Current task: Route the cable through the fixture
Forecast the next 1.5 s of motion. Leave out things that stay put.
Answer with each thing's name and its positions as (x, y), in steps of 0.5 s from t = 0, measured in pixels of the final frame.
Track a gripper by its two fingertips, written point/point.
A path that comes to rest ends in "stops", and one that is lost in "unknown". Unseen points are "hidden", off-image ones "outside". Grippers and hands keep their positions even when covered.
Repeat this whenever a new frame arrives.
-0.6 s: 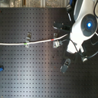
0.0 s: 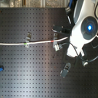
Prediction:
robot's right gripper: (72, 40)/(72, 39) (70, 40)/(71, 39) (68, 43)/(68, 43) (68, 43)/(68, 42)

